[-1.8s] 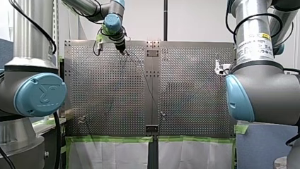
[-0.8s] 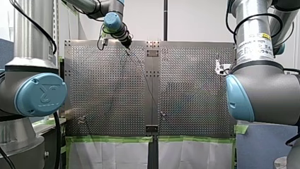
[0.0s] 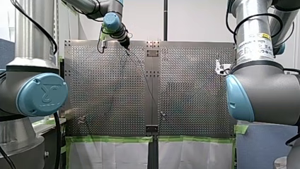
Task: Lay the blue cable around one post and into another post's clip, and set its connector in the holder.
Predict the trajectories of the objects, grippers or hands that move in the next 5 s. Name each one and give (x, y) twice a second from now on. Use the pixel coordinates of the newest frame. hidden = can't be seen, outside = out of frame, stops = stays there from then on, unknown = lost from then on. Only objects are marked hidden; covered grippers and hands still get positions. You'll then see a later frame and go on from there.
robot's left gripper: (128, 44) (128, 45) (125, 47) (121, 50) (120, 50) (120, 51) (120, 51) (120, 56) (121, 60) (123, 67) (122, 79)

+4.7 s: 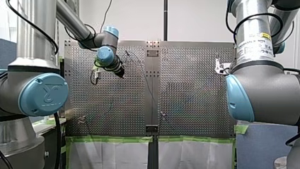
robot's left gripper: (123, 72) (121, 81) (120, 88) (121, 85) (121, 81) (122, 77) stops

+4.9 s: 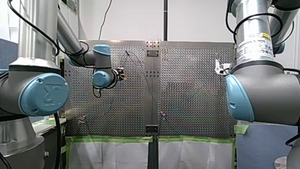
robot's right gripper: (224, 71) (223, 71) (222, 71) (221, 71) (221, 71) (221, 71) (219, 71) (218, 71) (217, 72) stops

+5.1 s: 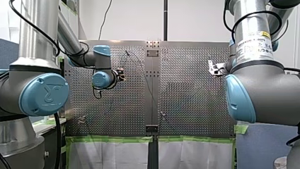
robot's left gripper: (122, 75) (123, 75) (123, 75) (121, 84) (120, 95) (120, 96) (120, 96) (117, 97) stops
robot's right gripper: (216, 72) (216, 73) (210, 69) (199, 75) (191, 79) (182, 87) (174, 94) (165, 95) (157, 97) (159, 100) (167, 99)

